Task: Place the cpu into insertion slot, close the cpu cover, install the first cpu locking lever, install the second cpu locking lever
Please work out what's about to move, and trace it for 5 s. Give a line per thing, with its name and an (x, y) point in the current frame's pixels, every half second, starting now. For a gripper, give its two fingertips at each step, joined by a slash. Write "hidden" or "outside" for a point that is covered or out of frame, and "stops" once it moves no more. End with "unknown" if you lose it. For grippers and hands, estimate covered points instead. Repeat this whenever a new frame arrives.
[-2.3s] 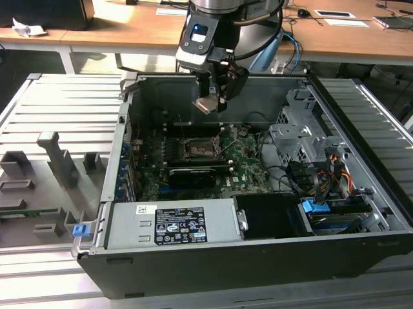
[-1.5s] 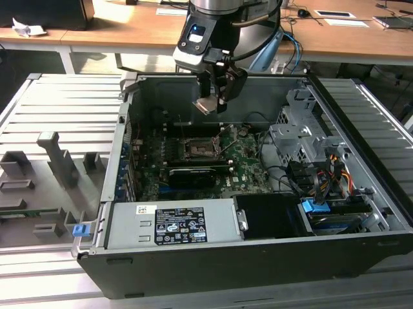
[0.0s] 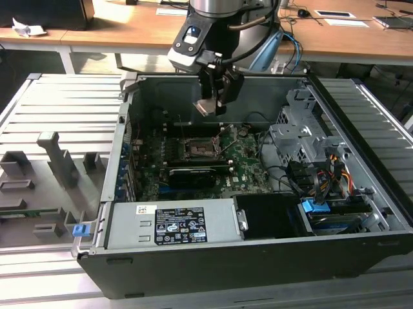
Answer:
gripper: (219, 114)/(207, 101) (218, 116)/(209, 103) (218, 117)/(209, 103) (218, 117)/(209, 103) (217, 118)/(209, 104) (217, 118)/(209, 104) (217, 119)/(210, 105) (217, 119)/(210, 105) (217, 119)/(210, 105) (217, 120)/(210, 106) (216, 123)/(210, 109)

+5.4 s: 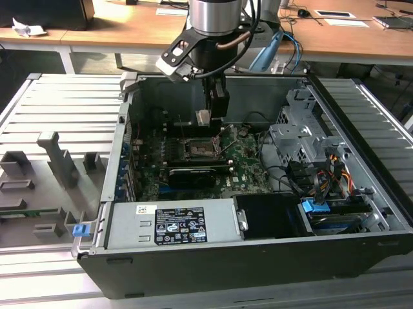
square silver CPU chip: (208, 117) (208, 118) (208, 119) (208, 119) (207, 120) (207, 121) (206, 123) (206, 124) stops
gripper: (215, 127)/(211, 112) (215, 128)/(211, 113) (215, 128)/(211, 114) (214, 129)/(211, 114) (214, 130)/(211, 115) (214, 131)/(211, 117) (213, 132)/(210, 117) (213, 133)/(210, 118) (212, 134)/(209, 120) stops

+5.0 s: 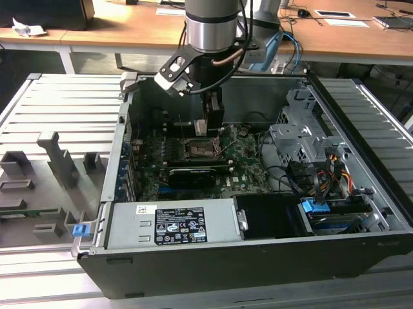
square silver CPU chip: (205, 127) (205, 131) (205, 135) (204, 137) (204, 139) (203, 141) (202, 142) (202, 143) stops
gripper: (212, 137)/(209, 122) (211, 142)/(209, 128) (211, 145)/(208, 130) (211, 146)/(208, 132) (210, 148)/(207, 133) (209, 150)/(207, 135) (208, 151)/(206, 137) stops

